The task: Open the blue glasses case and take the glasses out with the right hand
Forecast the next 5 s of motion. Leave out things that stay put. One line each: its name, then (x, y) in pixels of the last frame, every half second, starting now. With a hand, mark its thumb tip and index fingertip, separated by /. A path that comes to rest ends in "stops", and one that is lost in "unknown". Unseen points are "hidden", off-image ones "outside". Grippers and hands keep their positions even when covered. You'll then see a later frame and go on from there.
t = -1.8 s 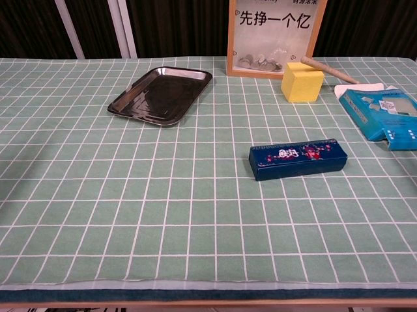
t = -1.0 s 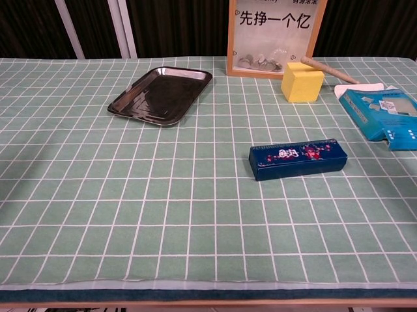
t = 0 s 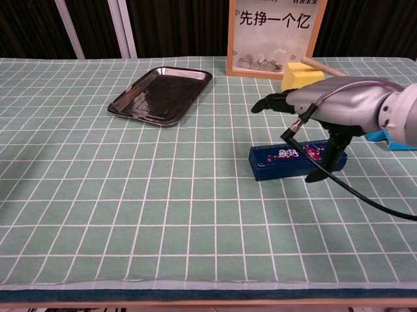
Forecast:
blue glasses case: (298, 159) (298, 159) (298, 159) (298, 159) (298, 159) (298, 158) (298, 156) (298, 155) (296, 152) (293, 148) (292, 147)
right robot hand: (306, 180)/(252, 111) (291, 180)/(249, 126) (283, 178)/(249, 137) (283, 174)/(251, 142) (282, 172)/(253, 144) (281, 169)/(255, 145) (280, 163)/(256, 144) (281, 153)/(257, 142) (281, 141)/(259, 127) (283, 133)/(258, 92) (292, 126)/(262, 80)

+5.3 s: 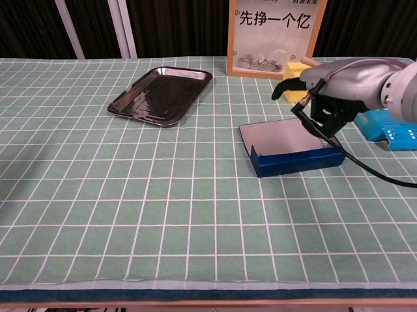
blue glasses case: (292, 147) (292, 148) (292, 148) (287, 153) (292, 159) (308, 162) (328, 170) (328, 170) (328, 170) (327, 173) (322, 179)
black wire-frame glasses: hidden hidden hidden hidden (315, 158) (325, 155) (334, 155) (334, 155) (334, 155) (331, 157) (322, 161)
right robot hand: (305, 124)/(273, 99) (281, 149)/(255, 135) (281, 163)/(259, 149) (286, 177)/(265, 165) (320, 185)/(301, 177) (355, 184)/(339, 175) (374, 174)/(358, 182) (353, 150)/(333, 142) (355, 131)/(338, 112) (348, 145)/(338, 124) (328, 156)/(313, 140)

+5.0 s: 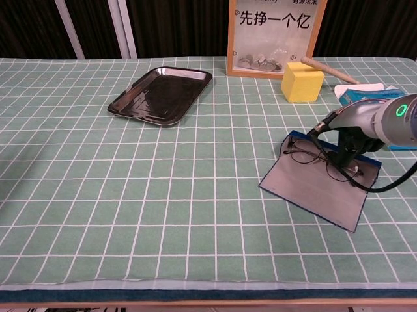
blue glasses case: (322, 179) (314, 190) (314, 195) (319, 200) stops
black wire-frame glasses: (322, 161) (306, 170) (302, 175) (306, 179) stops
right robot hand: (328, 156)/(313, 140) (305, 165)/(290, 149) (298, 174)/(280, 158) (302, 173)/(292, 158) (311, 168)/(303, 156) (311, 169)/(306, 159) stops

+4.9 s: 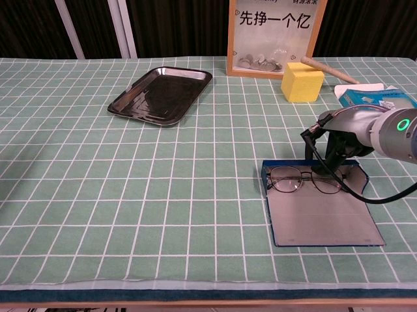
blue glasses case: (321, 202) (317, 199) (306, 189) (290, 171) (281, 160) (280, 156) (277, 148) (278, 147) (278, 146) (276, 139) (283, 124)
black wire-frame glasses: (306, 179) (302, 176) (294, 165) (280, 147) (273, 137) (272, 135) (273, 132) (291, 161) (312, 199) stops
right robot hand: (312, 169)/(309, 161) (307, 165)/(305, 158) (299, 154)/(296, 148) (284, 135)/(282, 128) (277, 126)/(276, 118) (277, 124)/(276, 116) (276, 118)/(275, 109) (279, 118)/(278, 109) (278, 118)/(278, 108) (275, 111)/(275, 103) (284, 98)/(283, 88)

